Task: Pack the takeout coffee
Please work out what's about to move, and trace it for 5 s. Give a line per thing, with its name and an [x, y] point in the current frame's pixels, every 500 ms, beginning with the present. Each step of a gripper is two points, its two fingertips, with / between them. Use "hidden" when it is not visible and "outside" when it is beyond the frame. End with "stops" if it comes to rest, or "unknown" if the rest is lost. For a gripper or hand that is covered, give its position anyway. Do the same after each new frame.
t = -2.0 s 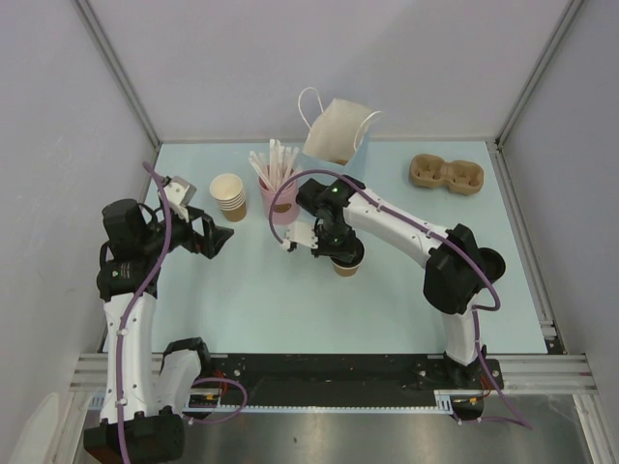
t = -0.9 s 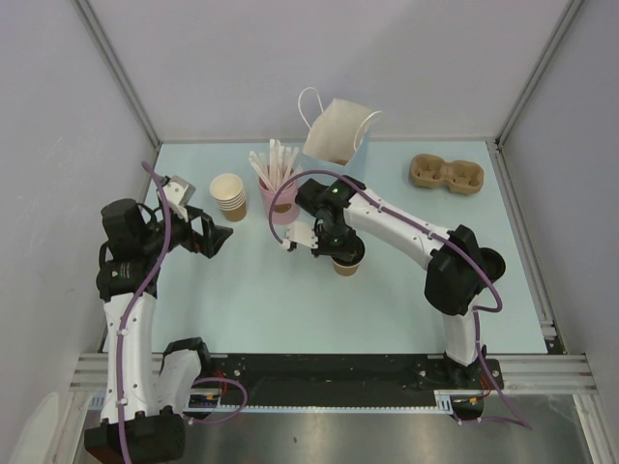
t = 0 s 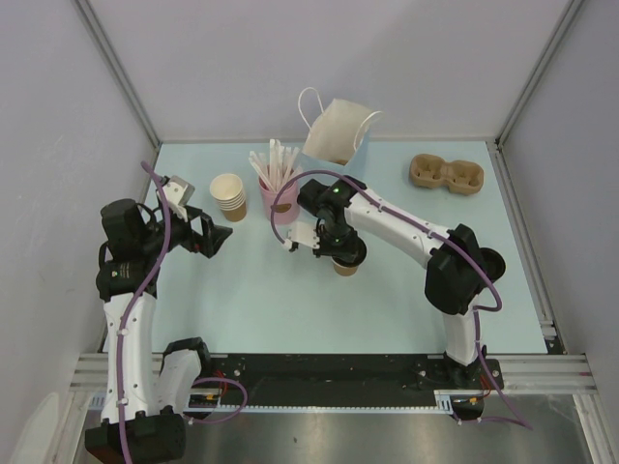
robot's left gripper: [202, 211]/[231, 228] [202, 211]/[230, 228] [202, 211]/[230, 228] [202, 211]/[230, 228] [201, 212]/[230, 228] [201, 212]/[230, 229] [201, 212]/[230, 229] [217, 217]/[242, 235] [279, 218]/[296, 240] [318, 229]/[335, 245] [328, 233]/[347, 245]
robot's right gripper: [350, 259]/[350, 259] [349, 261]/[349, 260] [349, 261]/[349, 260] [348, 263]/[348, 259] [348, 265]/[347, 258] [346, 265]/[345, 256] [343, 263]/[342, 245] [378, 241]/[393, 208] [394, 235]/[416, 212] [400, 230]/[423, 208] [395, 233]/[416, 211]

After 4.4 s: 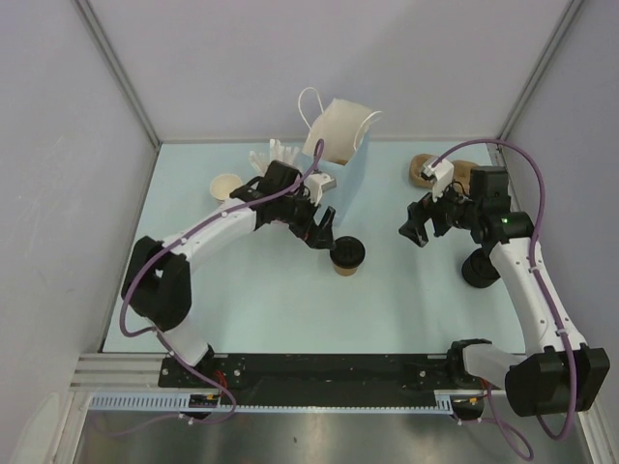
robot's left gripper: [317, 230]/[334, 246] [328, 233]/[346, 245] [331, 235]/[347, 245] [333, 237]/[346, 245] stops
robot's right gripper: [400, 230]/[423, 208] [395, 233]/[416, 211] [393, 235]/[413, 212] [391, 236]/[410, 214] [376, 238]/[392, 222] [366, 245]/[373, 241] [363, 245]/[366, 244] [360, 243]/[362, 243] [360, 245]/[362, 245] [361, 244]/[365, 244] [364, 254]/[368, 254]

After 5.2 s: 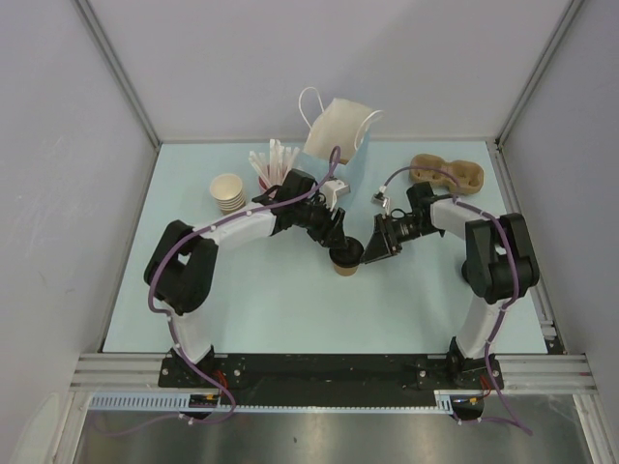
robot's left gripper: [337, 237]/[346, 246] [337, 237]/[346, 246] [336, 237]/[345, 246] [335, 236]/[344, 245] [335, 236]/[344, 245] [334, 234]/[344, 245] [328, 232]/[342, 247] [333, 224]/[346, 240] [316, 237]/[329, 253] [322, 225]/[335, 241] [328, 233]/[340, 248]
robot's right gripper: [360, 260]/[364, 260] [357, 261]/[360, 262] [358, 262]/[359, 263] [358, 261]/[361, 262] [362, 247]/[368, 246] [359, 243]/[369, 233] [352, 248]/[363, 233] [351, 241]/[363, 226] [344, 240]/[355, 226] [363, 246]/[373, 224] [365, 279]/[366, 259]

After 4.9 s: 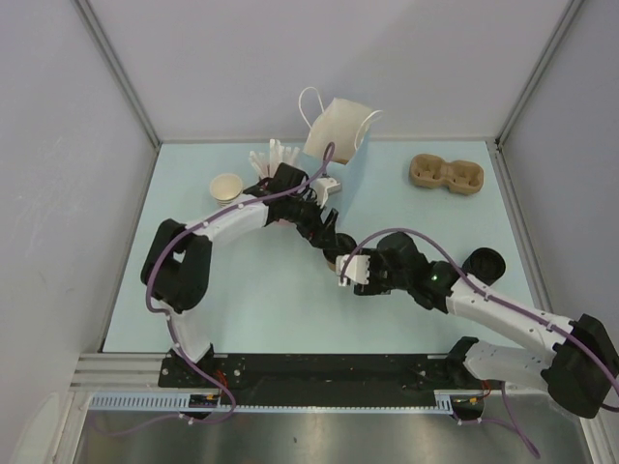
robot's right gripper: [367, 279]/[368, 258] [356, 285]/[355, 271] [346, 276]/[347, 263] [349, 281]/[350, 268] [344, 276]/[345, 264] [345, 269]/[347, 257] [344, 271]/[346, 258] [344, 264]/[344, 259] [339, 262]/[340, 258] [341, 271]/[343, 255] [345, 266]/[348, 247]

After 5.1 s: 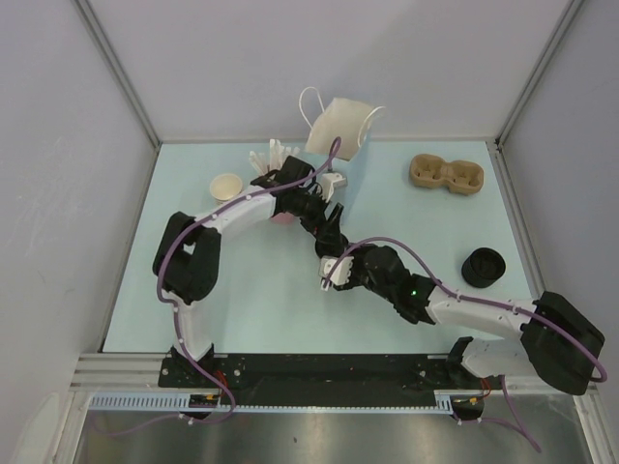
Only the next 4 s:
black cup lid: [332, 246] [332, 246] [332, 246] [332, 246] [332, 246] [332, 246] [333, 242] [339, 240] [353, 247]
brown paper coffee cup: [331, 254] [331, 254] [331, 254] [331, 254] [331, 254] [331, 254] [333, 250] [339, 247] [353, 254]
robot's left gripper: [328, 230]/[341, 243] [328, 223]/[342, 239] [317, 219]/[326, 241] [253, 222]/[267, 242] [247, 237]/[261, 255] [248, 238]/[262, 256] [248, 239]/[262, 256] [249, 239]/[263, 256] [283, 237]/[294, 264]
robot's right gripper: [345, 263]/[349, 244] [347, 258]/[352, 238] [349, 257]/[356, 224] [345, 262]/[344, 233] [336, 255]/[334, 233] [340, 262]/[337, 245] [341, 258]/[340, 250] [341, 256]/[341, 255] [363, 260]/[363, 259]

